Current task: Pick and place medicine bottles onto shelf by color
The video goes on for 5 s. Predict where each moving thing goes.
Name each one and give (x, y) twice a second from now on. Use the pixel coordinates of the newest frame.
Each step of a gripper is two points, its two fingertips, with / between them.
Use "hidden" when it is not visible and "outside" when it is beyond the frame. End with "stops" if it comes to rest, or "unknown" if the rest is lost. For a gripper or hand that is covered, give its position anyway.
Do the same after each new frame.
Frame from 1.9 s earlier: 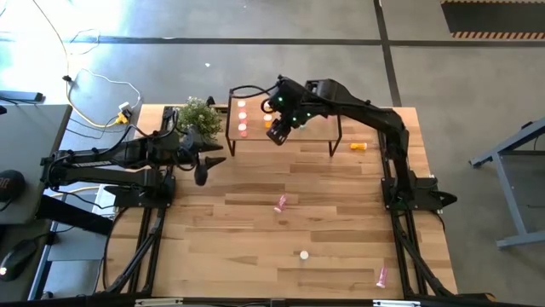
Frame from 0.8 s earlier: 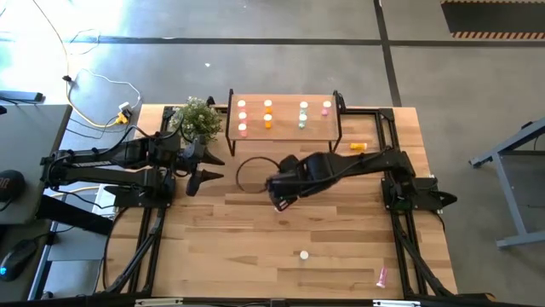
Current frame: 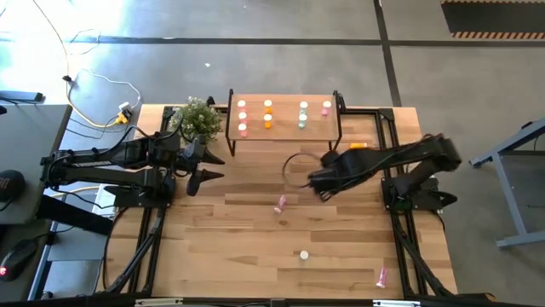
robot's left gripper: (225, 164)/(224, 175) (224, 156)/(225, 166) (223, 152)/(226, 161) (221, 147)/(225, 156) (220, 142)/(224, 152) stops
robot's right gripper: (332, 183)/(341, 177) (355, 143)/(364, 141) (367, 102)/(376, 104) (367, 105)/(375, 110) (358, 120)/(365, 127) (353, 138)/(359, 144) (350, 146)/(355, 153) (353, 143)/(357, 149) (356, 144)/(360, 151) (359, 145)/(363, 151) (356, 149)/(360, 156)

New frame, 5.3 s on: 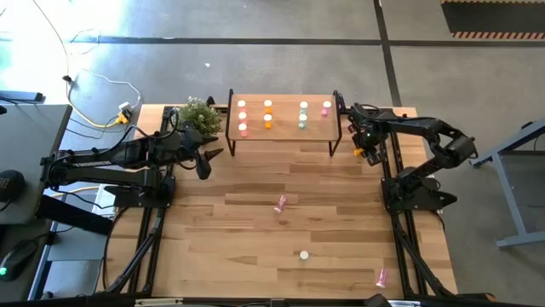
orange bottle with white cap: (361, 151) (362, 150) (360, 140) hidden (347, 96) (320, 101) (295, 116) (278, 127) (268, 133) stops
robot's right gripper: (357, 150)/(360, 156) (360, 149)/(362, 153) (358, 133)/(360, 137) (353, 112)/(356, 115) (344, 93)/(347, 94) (313, 102)/(317, 100) (284, 121)/(287, 117) (270, 133)/(273, 130) (263, 133)/(266, 130) stops

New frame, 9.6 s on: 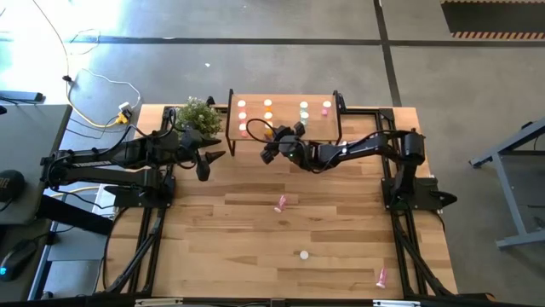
robot's left gripper: (222, 142)/(226, 152) (222, 142)/(226, 152) (222, 142)/(226, 152) (222, 142)/(226, 152) (223, 145)/(226, 155) (225, 159)/(227, 168) (225, 171)/(225, 180) (224, 178)/(224, 187) stops
robot's right gripper: (265, 134)/(272, 129) (264, 138)/(272, 132) (264, 139)/(271, 133) (272, 143)/(279, 138) (292, 139)/(298, 136) (303, 170)/(308, 165) (326, 206)/(330, 199) (332, 224)/(337, 214) (315, 250)/(318, 238) (306, 260)/(308, 248) (299, 259)/(302, 248)

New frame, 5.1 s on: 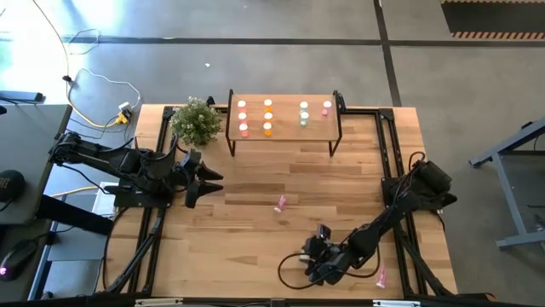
green bottle with white cap: (304, 255) (301, 253) (292, 243) (282, 215) (290, 183) (310, 143) hidden (309, 132) (309, 131) (305, 129) (303, 128)
robot's left gripper: (223, 179)/(223, 188) (223, 179)/(223, 188) (223, 179)/(223, 188) (223, 180)/(223, 190) (223, 180)/(223, 191) (224, 179)/(223, 189) (224, 173)/(225, 183) (225, 168)/(226, 178) stops
robot's right gripper: (299, 259)/(302, 248) (300, 256)/(301, 251) (286, 247)/(288, 242) (275, 216)/(279, 211) (274, 188)/(279, 183) (304, 145)/(308, 141) (314, 119)/(319, 115) (306, 132)/(310, 128) (304, 135)/(308, 131) (300, 133)/(304, 129) (298, 131)/(302, 127)

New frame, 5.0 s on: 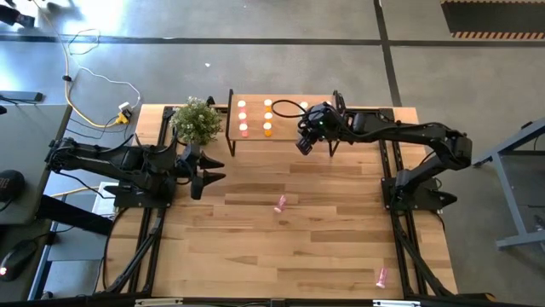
robot's left gripper: (225, 166)/(226, 176) (225, 166)/(226, 176) (225, 166)/(226, 176) (225, 166)/(226, 176) (225, 166)/(226, 176) (225, 166)/(226, 176) (233, 179)/(230, 191) (253, 190)/(248, 201) (273, 189)/(266, 199) (278, 192)/(277, 202) (281, 195)/(285, 203)
robot's right gripper: (298, 131)/(302, 127) (299, 132)/(302, 128) (298, 132)/(304, 126) (297, 133)/(305, 125) (299, 130)/(307, 123) (304, 122)/(313, 117) (298, 144)/(306, 138) (295, 157)/(301, 151) stops

